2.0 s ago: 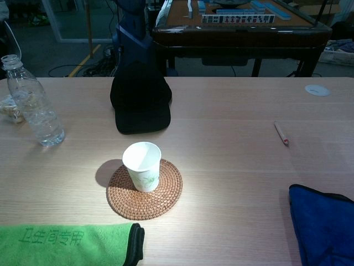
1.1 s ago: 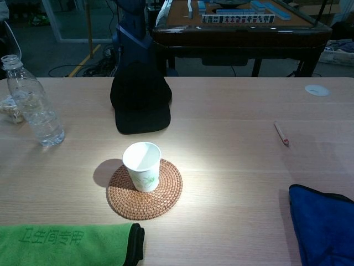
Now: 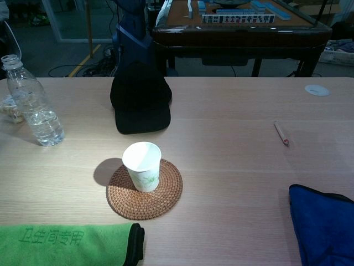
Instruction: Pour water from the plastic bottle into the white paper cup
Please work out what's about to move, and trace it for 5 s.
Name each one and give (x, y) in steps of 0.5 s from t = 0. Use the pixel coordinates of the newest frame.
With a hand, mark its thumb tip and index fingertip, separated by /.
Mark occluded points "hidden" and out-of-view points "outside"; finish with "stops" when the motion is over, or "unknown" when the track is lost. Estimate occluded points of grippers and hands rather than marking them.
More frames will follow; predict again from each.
clear plastic bottle: (34, 104) (34, 104) (35, 104) (42, 103) (45, 103) (46, 104) (45, 104) (45, 92) (44, 86) (56, 105) (76, 120)
five-fingered robot hand: outside (20, 119)/(21, 84) (43, 120)/(35, 86) (54, 120)/(43, 89) (60, 117)/(46, 90) (63, 116)/(45, 91) (66, 110)/(43, 90) (67, 100)/(49, 78) (67, 105)/(54, 74) (72, 128)/(72, 89) (82, 142)/(92, 100)

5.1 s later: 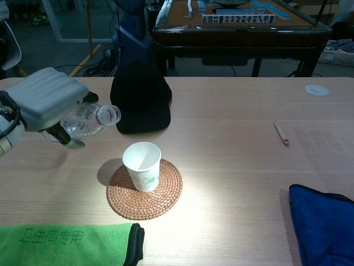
clear plastic bottle: (80, 122) (77, 127) (75, 132) (77, 132) (83, 129) (84, 129) (84, 128) (84, 125) (84, 128) (85, 138) (80, 132)
five-fingered robot hand: (84, 145)/(96, 102) (79, 147)/(98, 109) (74, 151)/(97, 114) (75, 149)/(100, 114) (80, 145)/(105, 112) (80, 144)/(105, 112) (79, 143)/(105, 111) (78, 140)/(105, 109) (80, 145)/(105, 112) (85, 159)/(102, 120) (92, 151)/(94, 110)

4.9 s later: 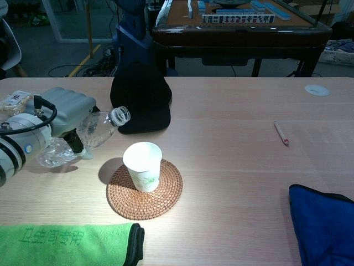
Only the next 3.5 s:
clear plastic bottle: (81, 137) (72, 112) (50, 103) (41, 113) (44, 120) stops
five-fingered robot hand: (92, 157)/(98, 115) (92, 129)/(81, 93) (73, 112)/(53, 88) (64, 121)/(43, 97) (63, 129)/(45, 102) (60, 134)/(46, 103) (34, 137)/(30, 100) outside

